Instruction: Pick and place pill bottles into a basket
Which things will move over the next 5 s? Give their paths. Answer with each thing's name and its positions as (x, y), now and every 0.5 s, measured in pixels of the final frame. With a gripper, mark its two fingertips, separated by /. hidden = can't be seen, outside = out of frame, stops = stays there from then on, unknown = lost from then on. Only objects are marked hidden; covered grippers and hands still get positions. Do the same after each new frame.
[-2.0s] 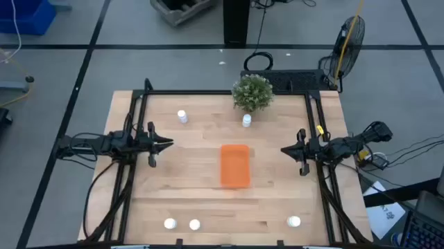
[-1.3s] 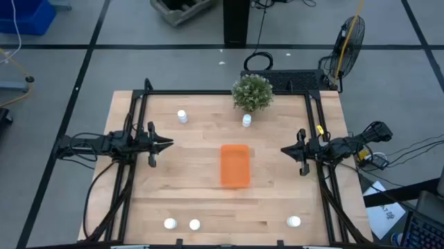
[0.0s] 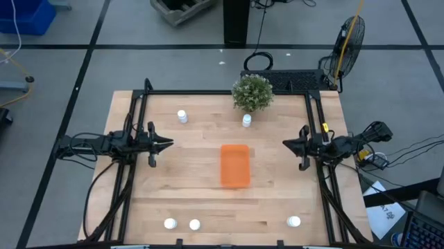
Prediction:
white pill bottle: (293, 221) (293, 221) (293, 221) (293, 221) (293, 221) (294, 221) (294, 221) (290, 216) (269, 194) (248, 171) (232, 154)
robot's right gripper: (283, 142)/(283, 142) (292, 133)/(292, 133) (278, 158)/(278, 158) (280, 197)/(280, 195) (292, 219)/(296, 206) (290, 226)/(295, 213) (293, 227)/(299, 216) (295, 225)/(297, 219) (272, 200)/(273, 193) (254, 167)/(256, 160) (233, 153)/(234, 145)

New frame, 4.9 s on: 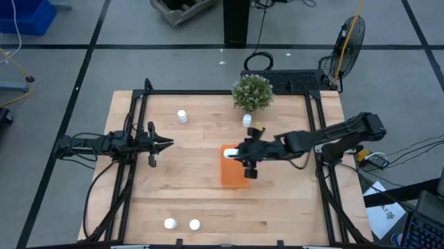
robot's right gripper: (234, 156)/(235, 148) (232, 153)/(234, 146) (234, 156)/(235, 149) (233, 158)/(235, 150) (232, 158)/(233, 148) (232, 148)/(234, 137) (238, 128)/(243, 119) (244, 117)/(251, 111) (243, 117)/(250, 111) (248, 121)/(255, 115) (245, 124)/(252, 118)

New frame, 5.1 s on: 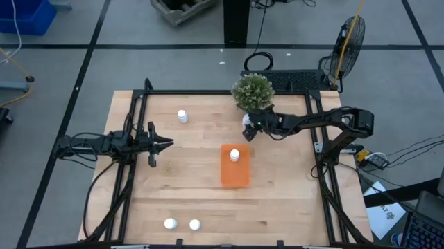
white pill bottle: (247, 120) (247, 121) (246, 121) (246, 121) (243, 124) (243, 129) (244, 149) (242, 167) (239, 172) (237, 174) (235, 174)
robot's right gripper: (244, 124)/(251, 118) (242, 121)/(249, 116) (242, 119)/(249, 114) (242, 120)/(248, 116) (241, 121)/(245, 118) (240, 128)/(244, 123) (245, 150)/(246, 144) (242, 172)/(243, 165) (239, 174)/(240, 168) (238, 173)/(239, 167) (233, 175)/(234, 169)

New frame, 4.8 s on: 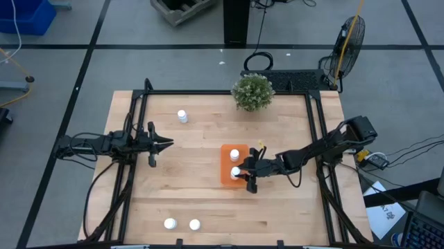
robot's left gripper: (173, 140)/(174, 143) (173, 140)/(174, 143) (173, 140)/(174, 143) (173, 140)/(174, 143) (173, 140)/(174, 143) (173, 140)/(174, 143) (173, 140)/(174, 143) (173, 140)/(173, 143) (173, 140)/(174, 143) (172, 139)/(172, 142) (168, 127)/(169, 128)
robot's right gripper: (235, 174)/(236, 168) (232, 175)/(232, 169) (233, 179)/(233, 172) (230, 179)/(229, 170) (217, 168)/(218, 158) (219, 187)/(216, 177) (241, 193)/(240, 187) (272, 178)/(272, 178) (282, 166)/(282, 166) (284, 163)/(284, 163) (282, 159)/(282, 159)

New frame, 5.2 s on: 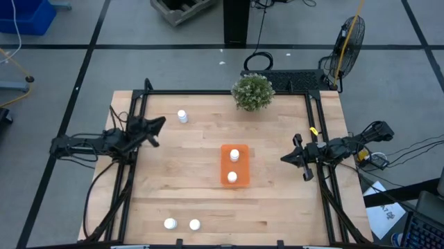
white pill bottle: (182, 116) hidden hidden hidden hidden hidden hidden hidden hidden (222, 144) (235, 154)
robot's left gripper: (165, 117)/(166, 118) (179, 116)/(180, 117) (181, 105)/(184, 105) (177, 106)/(187, 107) (178, 111)/(190, 113) (179, 113)/(188, 114) (185, 112)/(191, 114) (200, 117)/(204, 119) (214, 125)/(217, 128) (220, 139)/(222, 144) (236, 148)/(239, 155)

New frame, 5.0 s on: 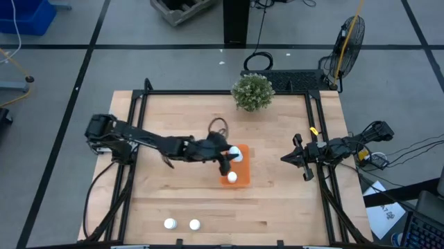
white pill bottle: (235, 154) (239, 161) (240, 164) (241, 166) stops
robot's left gripper: (236, 148)/(239, 155) (241, 158)/(245, 165) (240, 159)/(243, 166) (240, 161)/(243, 168) (241, 160)/(244, 167) (243, 160)/(247, 169) (245, 157)/(248, 167) (232, 193)/(232, 205) (202, 221)/(203, 235) (195, 217)/(196, 230) (194, 218)/(196, 231)

